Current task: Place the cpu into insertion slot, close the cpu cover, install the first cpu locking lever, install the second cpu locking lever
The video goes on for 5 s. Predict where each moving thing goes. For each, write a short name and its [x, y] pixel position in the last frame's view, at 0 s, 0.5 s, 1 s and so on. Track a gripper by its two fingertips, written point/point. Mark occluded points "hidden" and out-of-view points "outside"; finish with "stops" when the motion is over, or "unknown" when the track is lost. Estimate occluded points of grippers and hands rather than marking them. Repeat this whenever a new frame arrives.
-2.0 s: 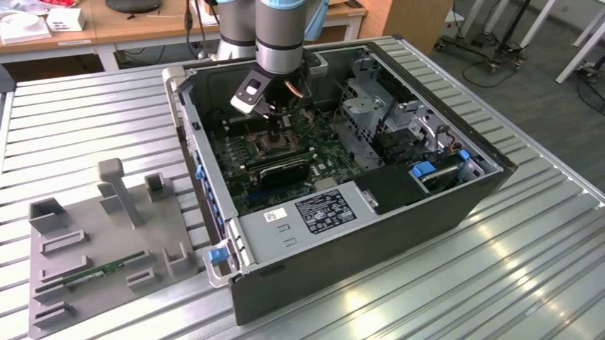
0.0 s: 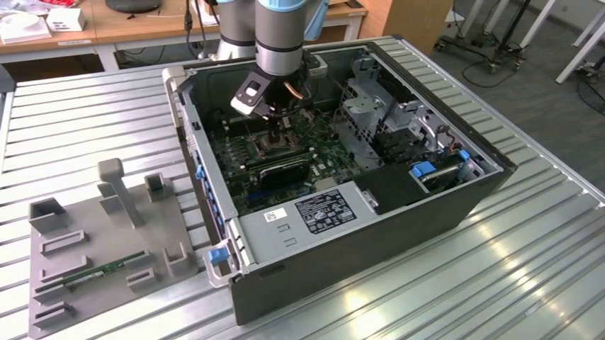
black robot gripper: [271, 142]/[277, 141] [271, 142]/[277, 141] [271, 142]/[277, 141] [271, 142]/[277, 141] [271, 140]/[277, 139] [272, 137]/[277, 136] [272, 133]/[278, 132] [272, 130]/[278, 129] stops

